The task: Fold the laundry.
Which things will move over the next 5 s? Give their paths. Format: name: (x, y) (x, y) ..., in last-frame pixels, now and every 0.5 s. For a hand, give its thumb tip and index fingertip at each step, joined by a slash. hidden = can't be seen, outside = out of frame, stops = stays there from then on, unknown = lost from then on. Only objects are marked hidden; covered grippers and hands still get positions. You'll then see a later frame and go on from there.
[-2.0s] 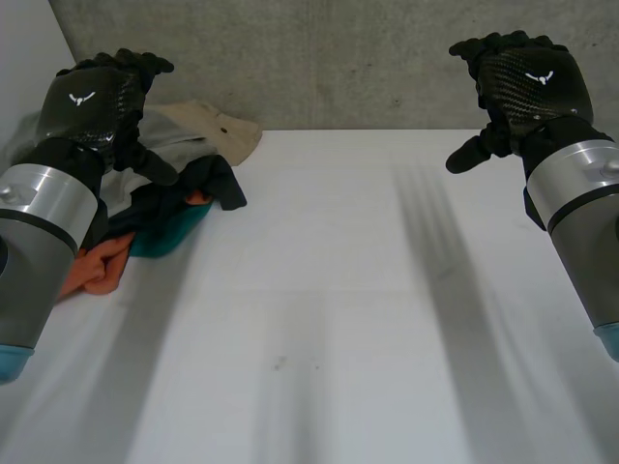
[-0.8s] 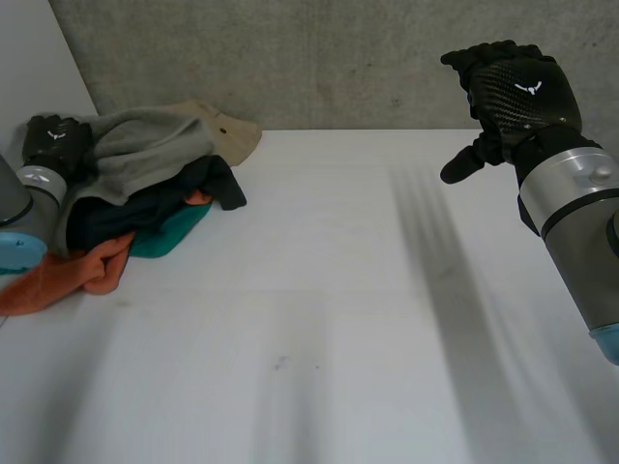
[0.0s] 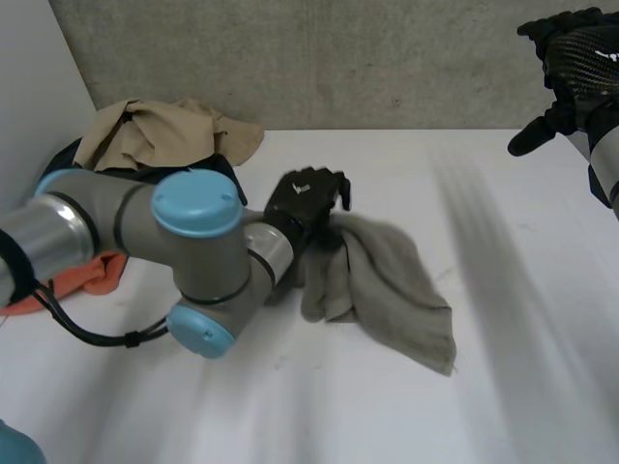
grey towel: (324, 277) (321, 274) (340, 268) (356, 264) (357, 274) (361, 306) (366, 307) (375, 307) (381, 313) (383, 314) (376, 285)
left robot hand: (337, 242)/(346, 207) (218, 245)/(230, 169) (220, 238)/(231, 191) (220, 225)/(229, 202) (220, 210)/(226, 181) (254, 261)/(269, 198) (253, 272)/(263, 243) (245, 238)/(259, 203) (266, 296)/(281, 250) (261, 250)/(267, 228) (251, 200)/(256, 183)
right robot hand: (511, 151)/(519, 30) (459, 287)/(421, 203) (443, 258)/(417, 200) (445, 226)/(426, 190) (491, 212)/(460, 176) (428, 276)/(403, 242) (428, 281)/(405, 253) (466, 259)/(434, 223) (468, 271)/(434, 232) (482, 286)/(447, 248) (488, 284)/(458, 235)

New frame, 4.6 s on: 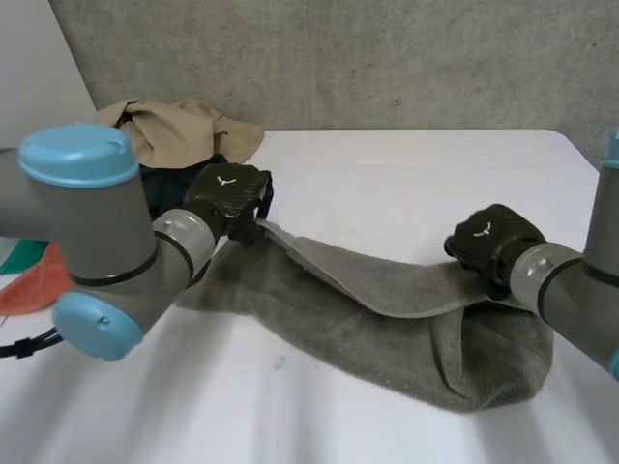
grey towel: (383, 314) (375, 278) (366, 242) (357, 205) (344, 180) (340, 208) (371, 192) (397, 187) (397, 229) (391, 272) (396, 217)
left robot hand: (258, 235)/(262, 218) (249, 191)/(255, 174) (240, 147)/(247, 129) (240, 94)/(247, 76) (247, 42)/(249, 20) (156, 105)/(156, 85) (174, 121)/(176, 102) (190, 145)/(192, 128) (183, 222)/(191, 198) (166, 313)/(188, 275) (199, 183)/(205, 160)
right robot hand: (486, 288)/(451, 251) (489, 283)/(460, 231) (491, 278)/(470, 211) (488, 272)/(476, 204) (493, 251)/(489, 223) (587, 198)/(558, 165) (554, 190)/(533, 156) (533, 201)/(518, 170) (566, 280)/(547, 259) (597, 301)/(576, 280) (588, 195)/(571, 167)

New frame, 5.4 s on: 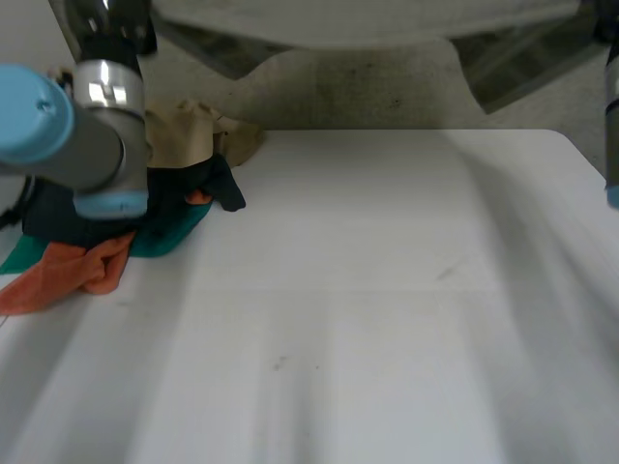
grey towel: (387, 27) (364, 251) (382, 291) (382, 282) (381, 272) (445, 282) (372, 282) (375, 283) (365, 290) (357, 290) (356, 290)
left robot hand: (150, 46)/(152, 21) (179, 304)/(195, 271) (174, 277)/(191, 246) (189, 271)/(210, 220) (205, 265)/(229, 194) (207, 254)/(231, 170) (207, 268)/(218, 177) (222, 267)/(248, 177) (252, 248)/(277, 151) (303, 267)/(319, 170) (328, 321)/(350, 237)
right robot hand: (598, 34)/(590, 5) (549, 290)/(524, 259) (566, 277)/(535, 246) (575, 287)/(551, 255) (585, 296)/(567, 264) outside (276, 304)/(282, 259) (466, 315)/(445, 271) (415, 267)/(385, 208) (402, 295)/(371, 208) (408, 327)/(386, 249)

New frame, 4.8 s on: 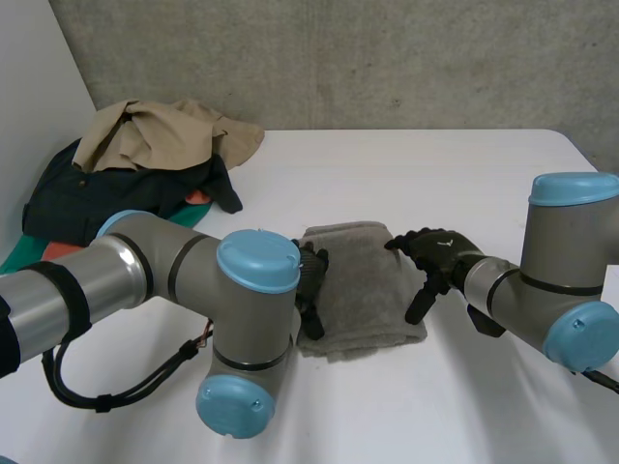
grey towel: (357, 290) (355, 291) (377, 274) (492, 220) (565, 194) (574, 198) (583, 202) stops
khaki shorts: (168, 136) (168, 136) (168, 136) (168, 136) (168, 136) (168, 136) (168, 136) (231, 125) (293, 114) (406, 330) (406, 330)
left robot hand: (318, 336)/(324, 254) (342, 298)/(390, 210) (353, 283)/(418, 192) (359, 272)/(425, 176) (308, 240)/(364, 145) (218, 198)/(254, 111) (129, 157)/(145, 76) (221, 90)/(239, 41) (314, 24)/(334, 5) (401, 187)/(432, 95) (285, 259)/(317, 200)
right robot hand: (410, 320)/(386, 246) (405, 338)/(386, 253) (414, 293)/(404, 230) (516, 214)/(516, 178) (554, 207)/(547, 165) (512, 246)/(488, 183) (471, 284)/(429, 201) (487, 289)/(451, 202) (503, 294)/(472, 203) (514, 291)/(489, 200) (460, 322)/(427, 224)

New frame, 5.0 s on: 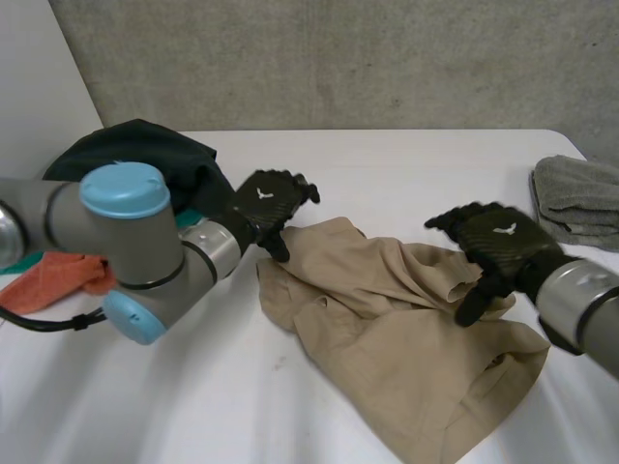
khaki shorts: (406, 330) (276, 202) (327, 228) (404, 279) (404, 279) (404, 279) (405, 280) (393, 290) (326, 114) (323, 216) (337, 270)
left robot hand: (285, 259)/(317, 200) (225, 63)/(240, 38) (296, 112)/(317, 65) (351, 208)/(377, 134) (237, 243)/(247, 177) (258, 258)/(268, 189) (284, 244)/(288, 221) (307, 263)/(313, 235) (213, 29)/(221, 3) (227, 29)/(234, 7) (261, 112)/(275, 32)
right robot hand: (460, 322)/(427, 224) (464, 293)/(439, 197) (493, 270)/(473, 174) (497, 247)/(479, 157) (393, 218)/(369, 157) (402, 183)/(390, 159) (406, 213)/(377, 133) (368, 207)/(352, 186) (457, 24)/(450, 0) (457, 97)/(438, 44) (433, 158)/(421, 81)

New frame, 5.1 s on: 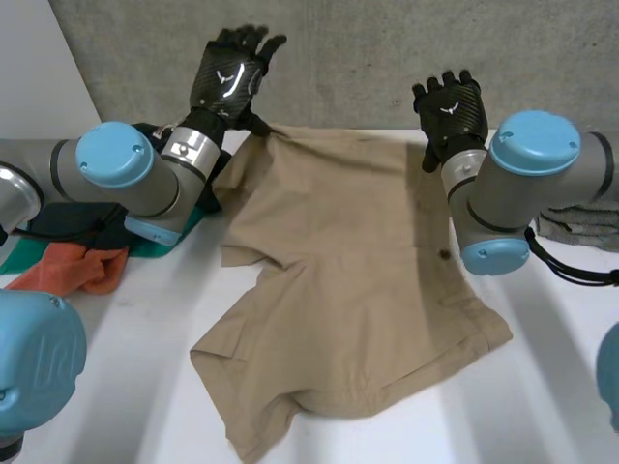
khaki shorts: (340, 278) (339, 302) (339, 302) (339, 302) (339, 302) (340, 299) (346, 289) (356, 275) (365, 261) (373, 248) (375, 261)
left robot hand: (269, 132)/(284, 39) (229, 266)/(246, 184) (214, 318)/(232, 270) (205, 321)/(224, 277) (237, 383)/(258, 327) (260, 399)/(273, 365) (255, 375)/(264, 359) (242, 359)/(251, 341) (254, 276)/(266, 254) (266, 193)/(280, 167) (287, 206)/(320, 132)
right robot hand: (427, 169)/(417, 88) (454, 273)/(412, 191) (460, 342)/(416, 260) (477, 361)/(432, 281) (485, 346)/(449, 295) (497, 348)/(459, 298) (513, 328)/(478, 282) (527, 284)/(507, 265) (506, 253)/(487, 228) (484, 223)/(468, 191) (496, 285)/(466, 213)

